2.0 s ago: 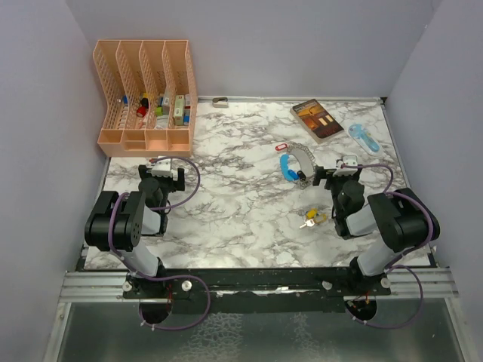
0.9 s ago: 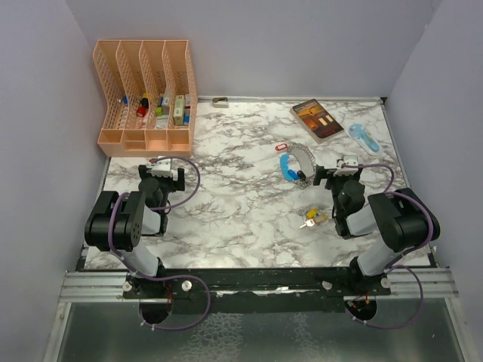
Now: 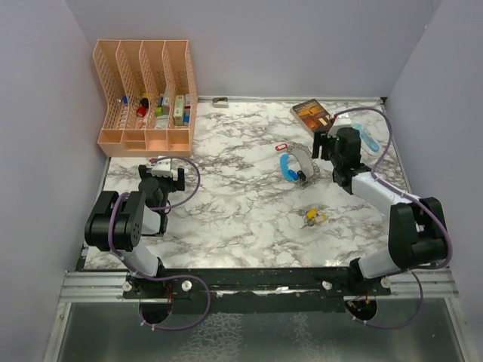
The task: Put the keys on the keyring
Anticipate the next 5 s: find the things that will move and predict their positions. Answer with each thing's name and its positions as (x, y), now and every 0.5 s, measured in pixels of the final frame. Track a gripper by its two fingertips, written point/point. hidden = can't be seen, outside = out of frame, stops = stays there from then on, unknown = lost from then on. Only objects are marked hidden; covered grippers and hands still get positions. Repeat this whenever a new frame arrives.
large metal keyring with blue handle: (297, 164) (297, 164) (297, 164) (285, 165) (272, 171) (264, 174) (264, 174) (264, 174) (263, 174) (260, 173) (255, 168)
robot's left gripper: (155, 168)/(180, 170) (155, 168)/(180, 170) (155, 168)/(180, 170) (155, 168)/(180, 170) (155, 168)/(180, 170) (155, 168)/(180, 170) (155, 168)/(180, 170) (155, 168)/(180, 170) (155, 168)/(180, 170) (155, 168)/(180, 170) (157, 152)/(182, 156)
robot's right gripper: (315, 144)/(334, 143) (310, 167)/(325, 166) (312, 169)/(322, 168) (300, 175)/(305, 175) (266, 180)/(272, 179) (254, 184)/(261, 179) (250, 184)/(256, 179) (252, 189)/(257, 185) (251, 191)/(255, 188) (252, 190)/(253, 189) (251, 173)/(252, 172)

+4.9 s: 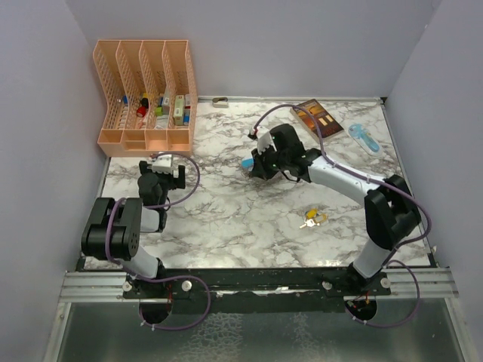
large metal keyring with blue handle: (257, 167) (251, 169) (242, 186) (251, 192) (251, 193) (253, 191) stops
key with red tag: hidden hidden (238, 211) (242, 198) (243, 199) (248, 203) (248, 204) (243, 201) stops
robot's left gripper: (156, 165)/(181, 168) (191, 127)/(211, 140) (240, 146)/(247, 167) (254, 159)/(255, 183) (255, 170)/(255, 183) (253, 177)/(253, 179) (252, 175)/(252, 177) (251, 172)/(251, 174) (251, 173)/(251, 174) (251, 171)/(252, 175) (251, 168)/(252, 174)
robot's right gripper: (251, 175)/(252, 174) (250, 169)/(251, 169) (250, 166)/(251, 166) (251, 174)/(251, 173) (253, 175)/(254, 175) (255, 173)/(256, 173) (260, 176)/(261, 176) (260, 173)/(262, 172) (253, 172)/(255, 170) (253, 171)/(254, 171) (258, 174)/(259, 173)

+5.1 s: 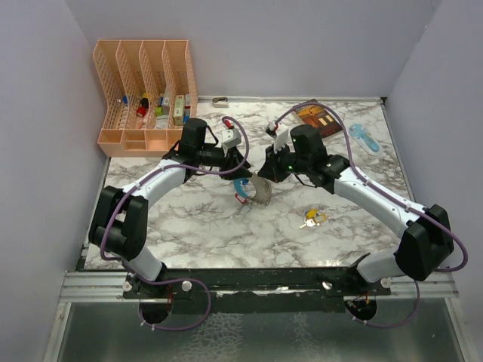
large metal keyring with blue handle: (253, 189) (253, 191) (255, 193) (255, 196) (256, 197) (256, 197) (257, 199) (267, 193) (260, 192) (247, 189) (248, 189)
key with red tag: (241, 199) (246, 198) (244, 201) (249, 198) (252, 204) (253, 212) (254, 214) (256, 203) (256, 204) hidden (249, 198)
robot's left gripper: (251, 167)/(252, 174) (256, 165)/(256, 175) (258, 169)/(257, 178) (258, 171)/(257, 180) (259, 176)/(257, 184) (258, 174)/(257, 182) (258, 176)/(255, 183) (256, 178)/(255, 184) (252, 168)/(252, 174) (245, 155)/(245, 161) (247, 160)/(247, 166)
robot's right gripper: (258, 174)/(259, 173) (257, 174)/(258, 173) (262, 179)/(262, 178) (262, 186)/(262, 185) (263, 180)/(264, 179) (262, 180)/(262, 179) (259, 178)/(260, 178) (257, 189)/(257, 188) (256, 185)/(256, 185) (254, 166)/(255, 165) (250, 172)/(250, 171)

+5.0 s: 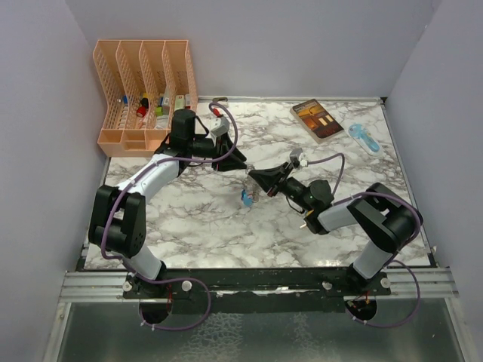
large metal keyring with blue handle: (248, 189) (247, 189) (244, 189) (245, 193) (247, 190) (242, 188) (248, 201) (249, 202) (248, 203) (250, 200) (254, 197)
key with red tag: (249, 198) (243, 203) (242, 203) (240, 205) (242, 205) (237, 204) (260, 220) (248, 217) (249, 219) (250, 224) (256, 217)
robot's left gripper: (247, 160)/(247, 166) (247, 162)/(247, 168) (247, 164)/(247, 168) (247, 169)/(247, 171) (247, 170)/(247, 170) (243, 166)/(243, 166) (249, 182)/(249, 182) (250, 183)/(249, 184) (251, 184)/(251, 184) (252, 172)/(251, 180) (254, 162)/(252, 185)
robot's right gripper: (250, 172)/(250, 171) (249, 171)/(250, 170) (248, 171)/(249, 170) (248, 171)/(248, 171) (249, 172)/(252, 169) (256, 160)/(261, 152) (255, 182)/(258, 177) (253, 187)/(254, 182) (251, 186)/(252, 183) (253, 185)/(253, 184) (257, 181)/(258, 180)

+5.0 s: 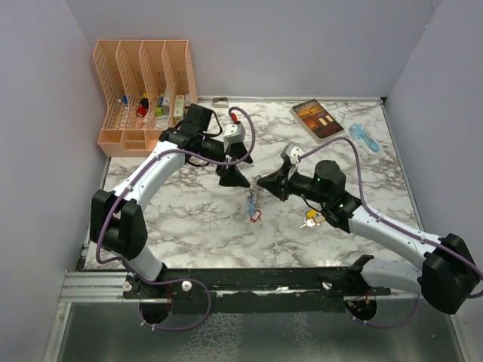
key with red tag: (256, 216) (251, 221) (255, 216) (261, 212) (263, 213) (255, 229) (249, 230) (246, 229) (244, 229) (245, 228) (252, 221)
robot's left gripper: (254, 162)/(251, 185) (263, 169)/(260, 189) (265, 171)/(262, 188) (266, 175)/(264, 184) (266, 176)/(265, 182) (264, 179)/(264, 179) (262, 181)/(262, 181) (258, 179)/(258, 180) (257, 180)/(257, 180) (258, 178)/(258, 179) (260, 177)/(259, 182)
robot's right gripper: (257, 181)/(258, 181) (258, 180)/(259, 179) (261, 177)/(261, 176) (263, 175)/(264, 174) (265, 176)/(266, 176) (266, 177)/(266, 177) (269, 180)/(272, 177) (258, 175)/(261, 172) (258, 181)/(261, 178) (256, 178)/(257, 177) (261, 179)/(262, 179)

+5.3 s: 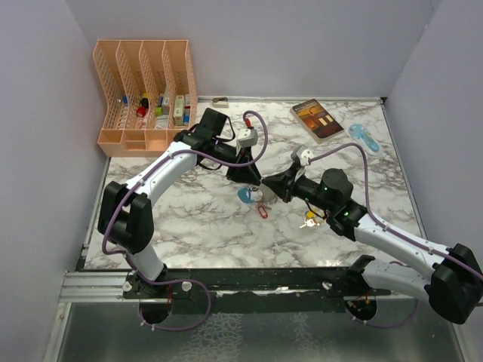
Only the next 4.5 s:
large metal keyring with blue handle: (257, 195) (261, 198) (266, 200) (259, 198) (247, 195) (248, 196) (247, 195) (248, 194) (251, 196) (252, 199)
key with red tag: (263, 212) (268, 222) (274, 225) (259, 215) (238, 204) (240, 208) (240, 208) (241, 208) (244, 212) (245, 215)
robot's right gripper: (262, 180)/(263, 179) (263, 179)/(264, 178) (263, 179)/(264, 178) (268, 181)/(270, 178) (264, 181)/(267, 178) (275, 177)/(280, 174) (296, 194)/(303, 194) (280, 186)/(288, 182) (264, 190)/(273, 178) (260, 186)/(267, 175)

